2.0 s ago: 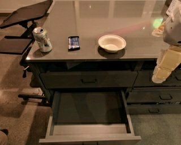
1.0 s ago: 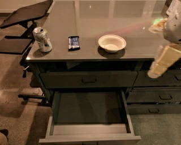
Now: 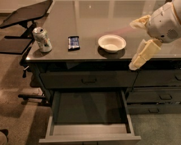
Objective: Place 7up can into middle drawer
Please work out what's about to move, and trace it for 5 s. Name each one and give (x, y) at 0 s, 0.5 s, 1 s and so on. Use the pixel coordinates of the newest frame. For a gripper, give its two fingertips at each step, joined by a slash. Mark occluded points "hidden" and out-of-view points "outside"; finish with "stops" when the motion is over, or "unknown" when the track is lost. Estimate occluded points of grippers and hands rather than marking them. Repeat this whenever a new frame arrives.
robot gripper with yellow fingers: (132, 68)/(131, 25) (123, 62)/(128, 20) (100, 46)/(114, 9) (80, 34)/(95, 0) (78, 36)/(95, 2) (62, 43)/(79, 15) (49, 47)/(66, 23) (40, 46)/(55, 25) (33, 44)/(44, 26) (34, 43)/(43, 27) (36, 41)/(42, 28)

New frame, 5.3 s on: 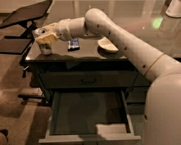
silver-green 7up can: (44, 41) (50, 39) (59, 40) (68, 55) (70, 74) (68, 94) (63, 107) (64, 105) (66, 104) (69, 104) (75, 105)
robot gripper with yellow fingers: (37, 40)/(42, 28) (44, 38)/(49, 24) (53, 40)/(57, 25) (63, 55)/(66, 40) (65, 74)/(68, 59) (64, 95)/(67, 81) (58, 108)/(62, 95) (59, 105)/(63, 93) (61, 105)/(65, 93) (65, 106)/(68, 94) (72, 107)/(75, 95)

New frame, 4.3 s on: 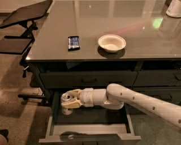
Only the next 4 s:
silver-green 7up can: (67, 104) (73, 105) (77, 107) (80, 107) (80, 107) (79, 107) (78, 107) stops
robot gripper with yellow fingers: (62, 105)/(66, 93) (70, 107)/(73, 95) (75, 109)/(77, 97) (76, 110)/(78, 98) (76, 110)/(79, 99) (75, 110)/(78, 99) (75, 110)/(77, 99) (75, 110)/(79, 97) (74, 112)/(81, 93)

